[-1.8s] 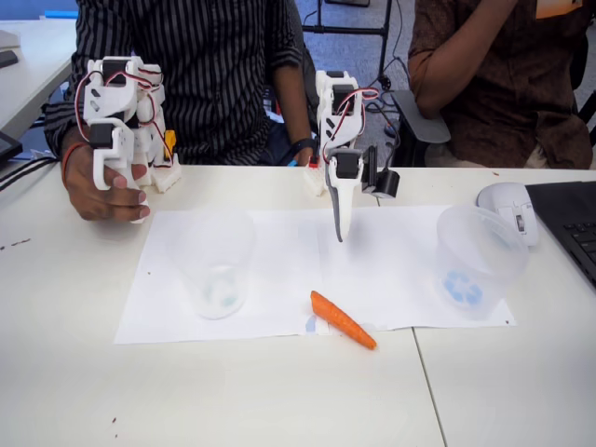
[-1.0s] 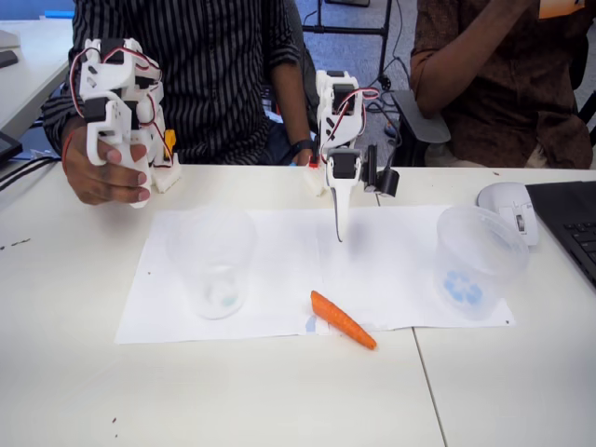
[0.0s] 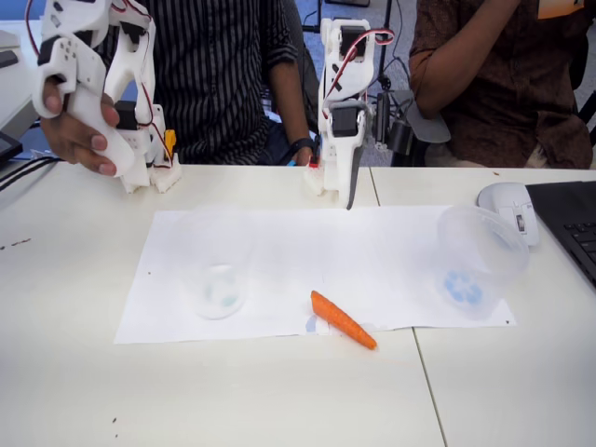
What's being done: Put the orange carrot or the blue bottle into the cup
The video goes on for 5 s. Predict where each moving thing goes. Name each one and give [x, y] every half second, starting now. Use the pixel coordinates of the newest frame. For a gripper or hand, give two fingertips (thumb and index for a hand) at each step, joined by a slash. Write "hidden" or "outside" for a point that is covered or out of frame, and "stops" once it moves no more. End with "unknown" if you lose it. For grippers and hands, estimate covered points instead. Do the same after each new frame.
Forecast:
white and grey gripper: [344, 207]/[348, 210] [309, 205]/[318, 213] [304, 241]/[316, 237] [329, 251]/[340, 241] [323, 252]/[334, 242] [328, 266]/[341, 251] [325, 283]/[339, 265] [315, 294]/[331, 274] [311, 303]/[329, 282] [309, 312]/[327, 290] [307, 321]/[326, 298]
hand (operator in striped shirt) on the left: [116, 121]/[55, 108] [86, 154]/[20, 145] [77, 149]/[2, 149] [90, 157]/[21, 155] [97, 144]/[51, 166] [100, 155]/[49, 188] [91, 163]/[33, 197] [88, 177]/[28, 217] [86, 187]/[26, 230] [83, 196]/[25, 241] [81, 205]/[23, 252]
hand (person in brown shirt, bare wrist) on the right: outside outside outside [538, 223]/[506, 223] [536, 207]/[508, 215] [533, 217]/[505, 221] [528, 221]/[498, 219] stops

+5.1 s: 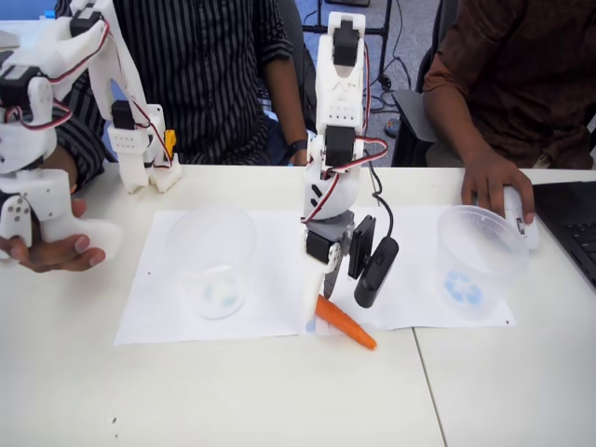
orange carrot: [342, 320] [342, 320] [342, 320] [342, 320] [342, 320] [342, 320] [342, 320] [343, 320] [343, 320] [343, 320] [347, 304]
white and grey gripper: [306, 323]/[326, 300] [305, 328]/[325, 304] [306, 330]/[324, 305] [308, 329]/[326, 305] [309, 328]/[325, 305] [311, 325]/[325, 305] [313, 322]/[325, 305] [315, 319]/[325, 305] [315, 319]/[326, 305] [315, 319]/[326, 305] [317, 301]/[328, 288]
hand (operator in striped shirt) on the left: [80, 207]/[22, 254] [83, 215]/[24, 267] [87, 220]/[23, 272] [85, 225]/[25, 270] [83, 226]/[29, 269] [82, 226]/[33, 267] [82, 224]/[36, 264] [84, 223]/[34, 262] [84, 222]/[31, 259] [77, 209]/[29, 240] [70, 156]/[14, 169]
hand (person in brown shirt, bare wrist) on the right: [530, 221]/[499, 219] [531, 223]/[499, 220] [531, 223]/[499, 220] [531, 223]/[499, 220] [531, 219]/[498, 219] [532, 216]/[497, 218] [532, 215]/[497, 217] [540, 200]/[505, 200] [565, 131]/[547, 142] [587, 61]/[593, 93] outside

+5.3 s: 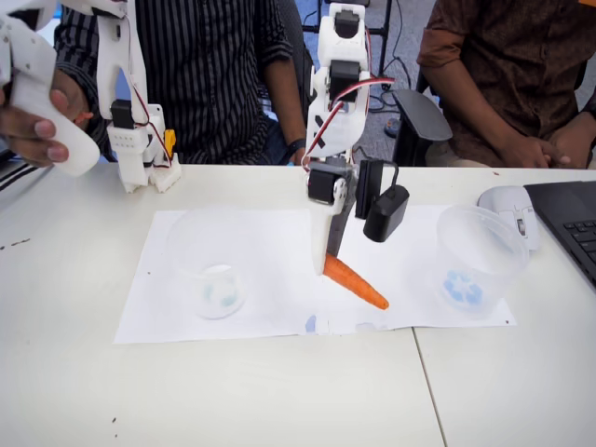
orange carrot: [353, 280] [319, 211] [243, 183] [217, 178] [216, 178] [224, 189] [223, 204] [218, 210] [215, 239] [212, 270] [212, 270]
white and grey gripper: [319, 275]/[331, 263] [287, 205]/[300, 197] [217, 169]/[236, 167] [196, 162]/[214, 164] [194, 161]/[213, 164] [200, 172]/[218, 174] [199, 188]/[217, 189] [195, 193]/[213, 194] [191, 192]/[211, 195] [190, 191]/[210, 195] [197, 189]/[210, 192]
hand (operator in striped shirt) on the left: [63, 105]/[2, 99] [21, 67]/[4, 87] outside outside outside outside outside outside outside outside outside
hand (person in brown shirt, bare wrist) on the right: [566, 160]/[546, 166] [579, 155]/[569, 168] outside outside outside outside outside outside outside outside outside
hand (person in brown shirt, with watch) on the right: [549, 142]/[551, 165] [561, 144]/[566, 165] outside [537, 106]/[514, 134] [524, 33]/[492, 55] [515, 60]/[488, 79] [514, 64]/[487, 84] [513, 65]/[484, 87] [511, 65]/[483, 88] stops

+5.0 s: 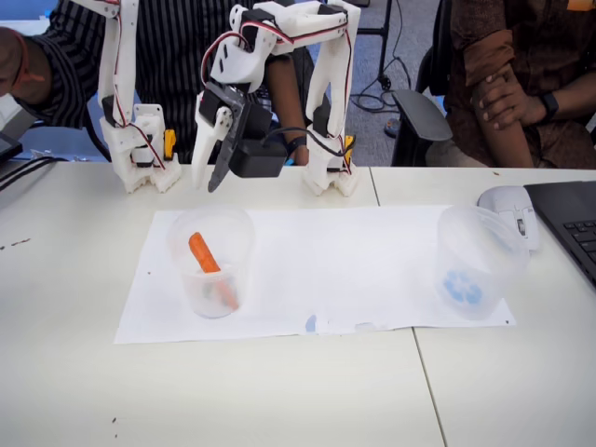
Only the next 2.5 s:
white and grey gripper: [197, 189]/[210, 192] [252, 149]/[263, 156] [313, 164]/[316, 168] [333, 208]/[333, 212] [338, 235]/[338, 239] [338, 237]/[338, 241]
hand (operator in striped shirt) on the left: outside [58, 65]/[2, 39] [102, 93]/[60, 77] [124, 145]/[93, 140] [136, 176]/[109, 181] [139, 185]/[114, 194]
hand (person in brown shirt, with watch) on the right: [508, 67]/[481, 91] [508, 67]/[482, 91] [512, 60]/[476, 85] [510, 50]/[470, 74] [508, 71]/[475, 90] [508, 96]/[483, 111]

